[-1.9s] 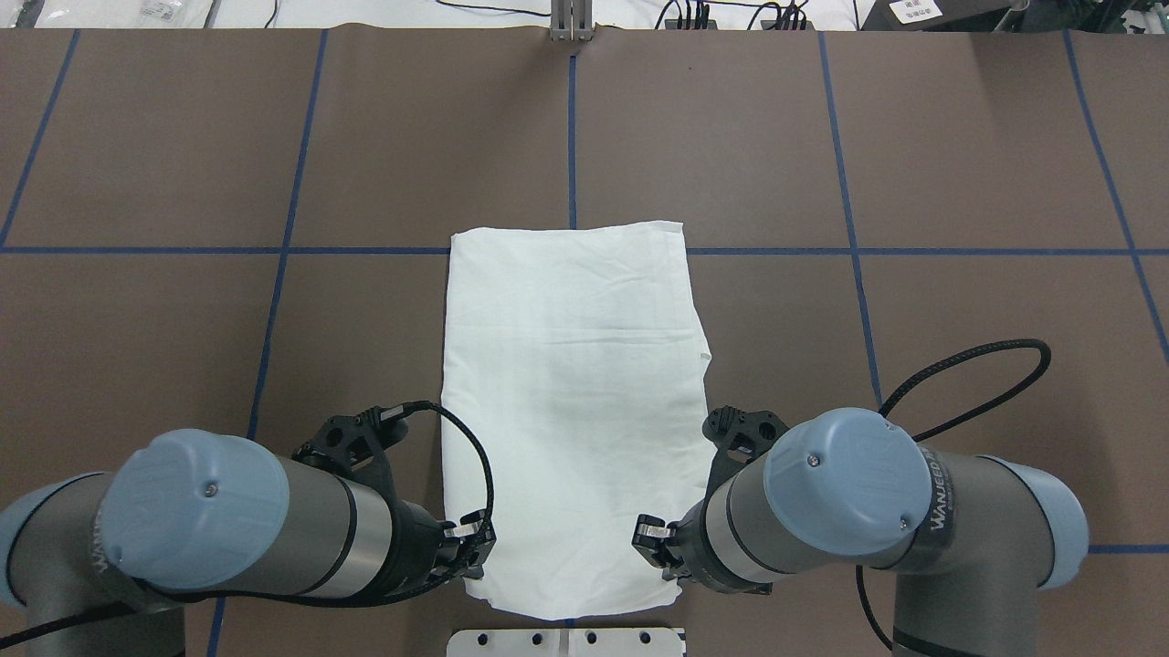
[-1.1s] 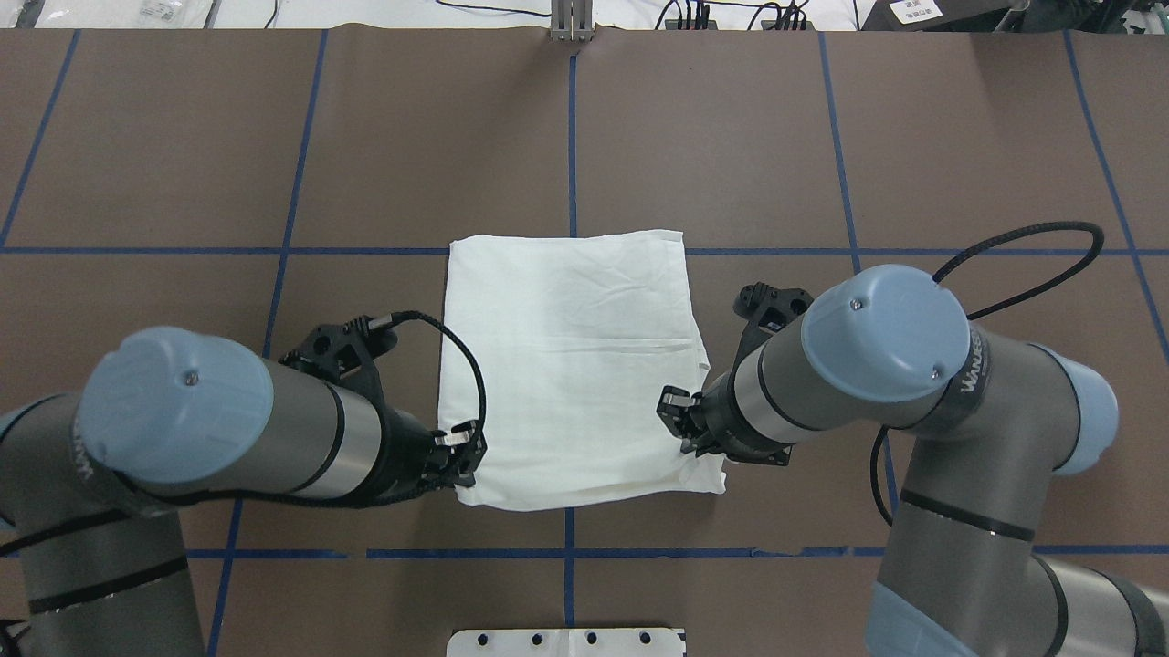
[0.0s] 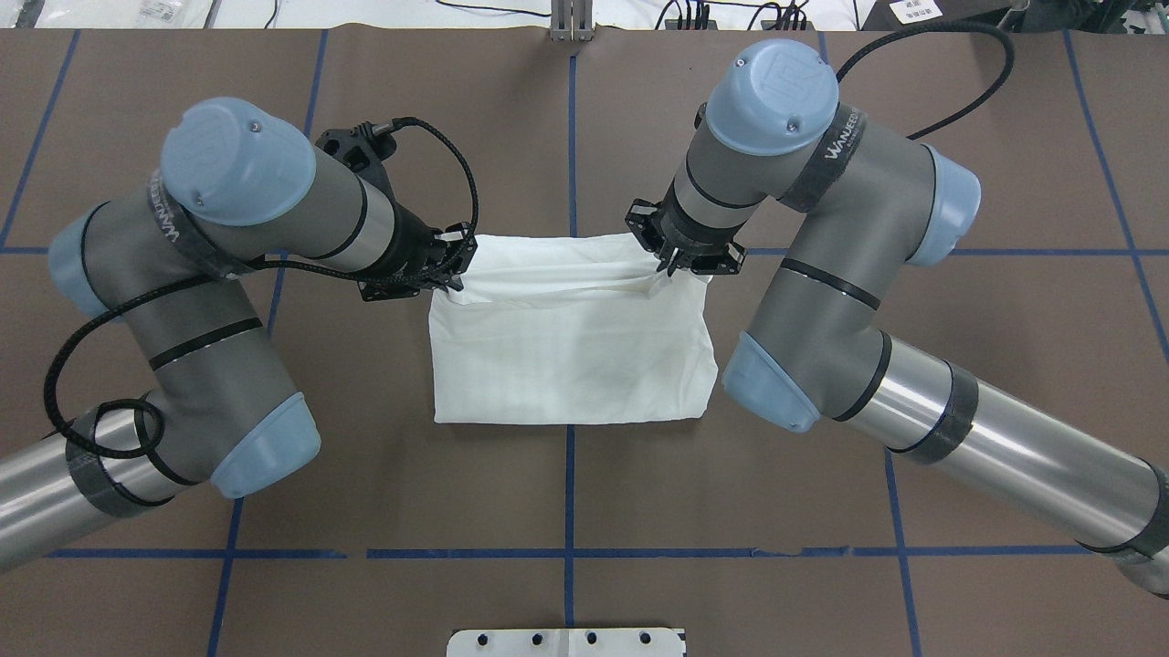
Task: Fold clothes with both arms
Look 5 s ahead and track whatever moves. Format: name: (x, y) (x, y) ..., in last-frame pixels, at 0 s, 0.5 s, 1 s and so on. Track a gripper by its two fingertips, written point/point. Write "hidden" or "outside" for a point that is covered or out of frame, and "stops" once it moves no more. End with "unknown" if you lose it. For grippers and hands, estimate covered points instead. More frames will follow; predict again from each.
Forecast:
robot's left gripper: (454, 284)/(455, 283) (452, 245)/(453, 245) (455, 238)/(456, 238) (437, 243)/(466, 230) (387, 234)/(452, 205) (298, 222)/(367, 201) (238, 205)/(309, 187) (233, 203)/(304, 185) (223, 201)/(298, 182) (209, 188)/(285, 168) (203, 185)/(279, 167)
robot's right gripper: (663, 267)/(667, 268) (663, 245)/(667, 246) (661, 234)/(665, 236) (650, 217)/(690, 236) (634, 217)/(699, 247) (595, 277)/(660, 299) (563, 273)/(625, 292) (569, 251)/(630, 266) (573, 200)/(633, 210) (579, 164)/(641, 172) (578, 195)/(643, 204)

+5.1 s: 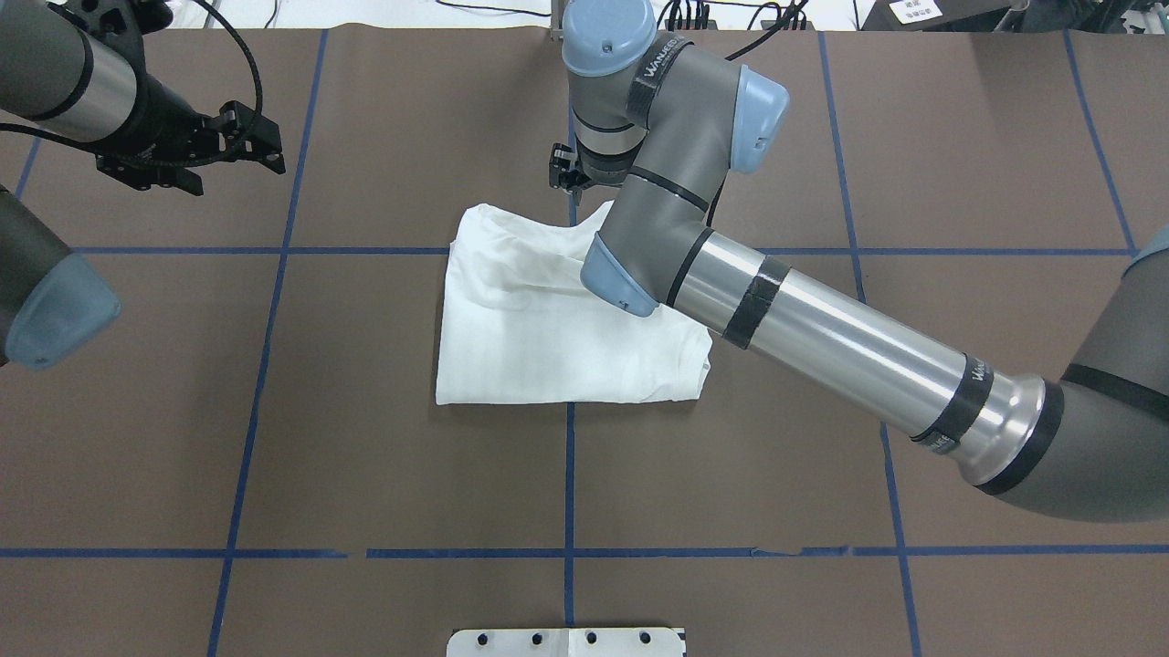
robot's left gripper: (203, 186)/(279, 167) (200, 188)/(276, 170) (200, 190)/(276, 172) (200, 190)/(276, 172) (200, 191)/(276, 172) (200, 190)/(276, 171) (195, 183)/(271, 165) (119, 154)/(198, 149) outside/(23, 146) outside outside
robot's right gripper: (581, 202)/(646, 211) (573, 266)/(639, 275) (562, 301)/(627, 308) (564, 300)/(627, 306) (569, 260)/(632, 262) (566, 224)/(627, 224) (588, 187)/(650, 185) (692, 131)/(759, 123) (963, 119)/(1031, 103) outside outside

